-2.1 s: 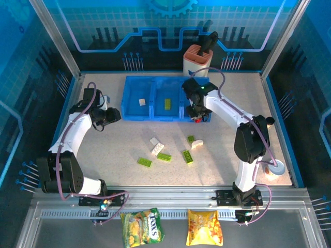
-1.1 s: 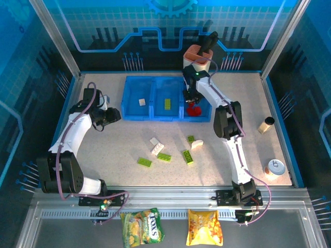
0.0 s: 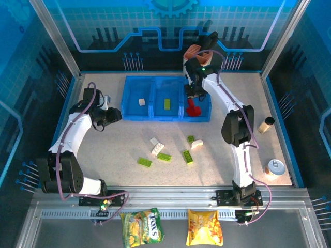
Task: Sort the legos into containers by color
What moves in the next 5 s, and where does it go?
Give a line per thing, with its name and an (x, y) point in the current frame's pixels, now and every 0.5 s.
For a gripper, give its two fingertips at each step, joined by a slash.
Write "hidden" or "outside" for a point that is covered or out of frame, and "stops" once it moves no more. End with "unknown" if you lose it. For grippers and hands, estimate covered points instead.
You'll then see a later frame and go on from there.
long white lego brick: (158, 149) (158, 149) (158, 149) (158, 149) (158, 149) (157, 148) (157, 146) (157, 145) (155, 140) (149, 128) (144, 112)
robot's left gripper: (114, 120)/(120, 117) (122, 124)/(129, 122) (138, 132)/(146, 132) (148, 143)/(157, 144) (153, 151)/(162, 153) (154, 149)/(162, 151) (154, 146)/(163, 148) (155, 146)/(161, 148) (154, 140)/(160, 142) (146, 128)/(152, 129) (141, 111)/(147, 111)
robot's right gripper: (190, 97)/(196, 96) (194, 111)/(199, 109) (202, 126)/(207, 125) (205, 130)/(211, 129) (207, 131)/(213, 130) (208, 131)/(213, 130) (208, 131)/(214, 130) (208, 131)/(214, 130) (209, 132)/(214, 131) (211, 132)/(217, 131) (214, 135)/(219, 134)

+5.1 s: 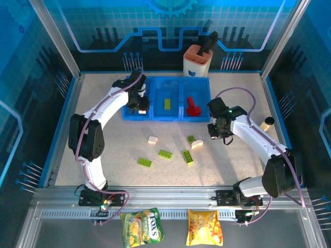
robot's left gripper: (140, 108)/(146, 108) (136, 101)/(142, 101) (135, 107)/(141, 107) (136, 109)/(142, 109) (136, 108)/(142, 107) (130, 108)/(137, 107) (116, 115)/(124, 114) (115, 122)/(122, 121) stops
robot's right gripper: (214, 135)/(220, 134) (214, 136)/(220, 136) (215, 136)/(220, 136) (214, 137)/(220, 136) (211, 138)/(217, 137) (204, 139)/(210, 137) (195, 141)/(206, 137) (190, 144)/(207, 138) (189, 148)/(204, 144) stops

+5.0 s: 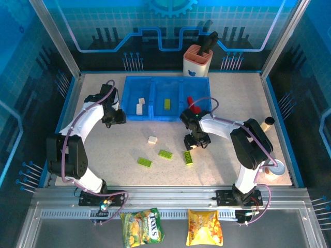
curved white lego brick: (196, 144) hidden hidden hidden hidden hidden hidden hidden hidden (133, 108) hidden
robot's left gripper: (115, 123)/(123, 122) (114, 122)/(121, 121) (111, 120)/(119, 119) (109, 118)/(116, 116) (108, 117)/(115, 115) (108, 116)/(115, 114) (109, 116)/(117, 114) (111, 117)/(118, 114) (118, 121)/(126, 120) (133, 126)/(142, 126) (142, 133)/(151, 134)
robot's right gripper: (191, 148)/(203, 144) (182, 138)/(193, 133) (164, 131)/(175, 126) (139, 121)/(149, 116) (128, 113)/(138, 108) (127, 112)/(138, 108) (126, 113)/(138, 108) (128, 113)/(141, 107) (142, 125)/(155, 119) (164, 132)/(177, 127) (182, 132)/(196, 129)

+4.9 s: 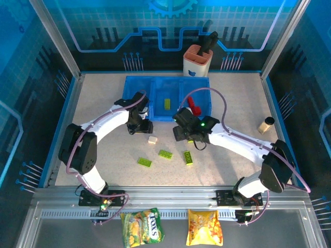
small white lego brick: (153, 140) (153, 140) (153, 140) (153, 140) (152, 139) (150, 132) (140, 122) (137, 111) (137, 101) hidden (141, 97)
robot's left gripper: (140, 132)/(149, 132) (146, 137)/(155, 138) (147, 139)/(157, 141) (148, 140)/(157, 142) (148, 140)/(156, 141) (147, 133)/(155, 134) (135, 123)/(143, 124) (133, 110)/(141, 110) (132, 102)/(140, 101) (134, 95)/(142, 95) (136, 97)/(144, 96)
robot's right gripper: (179, 132)/(192, 129) (187, 133)/(201, 129) (189, 133)/(202, 130) (189, 133)/(202, 130) (189, 133)/(202, 130) (189, 133)/(202, 130) (189, 134)/(202, 131) (190, 134)/(203, 131) (192, 135)/(205, 132) stops

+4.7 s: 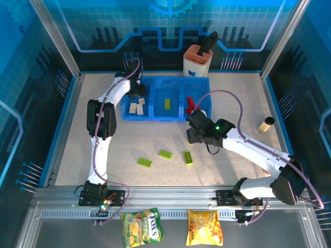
robot's left gripper: (135, 95)/(143, 94) (137, 97)/(144, 96) (137, 98)/(145, 96) (135, 91)/(143, 90) (131, 104)/(140, 102) (127, 120)/(136, 119) (125, 137)/(135, 136) (121, 138)/(131, 137) stops
robot's right gripper: (192, 135)/(205, 132) (194, 135)/(208, 132) (195, 135)/(208, 132) (195, 135)/(208, 132) (192, 137)/(205, 134) (189, 140)/(201, 137) (186, 138)/(198, 136) (186, 139)/(196, 137) (187, 139)/(194, 138) (185, 135)/(190, 133) (173, 126)/(179, 124)

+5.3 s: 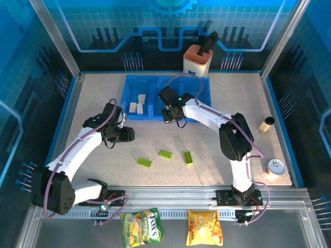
robot's left gripper: (122, 138)/(132, 137) (123, 138)/(133, 137) (123, 138)/(133, 138) (125, 139)/(134, 138) (132, 145)/(143, 145) (135, 157)/(148, 158) (134, 163)/(151, 166) (136, 163)/(151, 167) (138, 163)/(150, 166) (142, 156)/(153, 159) (147, 133)/(158, 136)
robot's right gripper: (168, 119)/(173, 118) (166, 113)/(172, 111) (167, 111)/(174, 110) (166, 111)/(174, 110) (167, 108)/(175, 107) (175, 117)/(184, 116) (181, 121)/(189, 120) (182, 121)/(190, 120) (183, 121)/(191, 120) (187, 123)/(194, 122) (196, 125)/(204, 125)

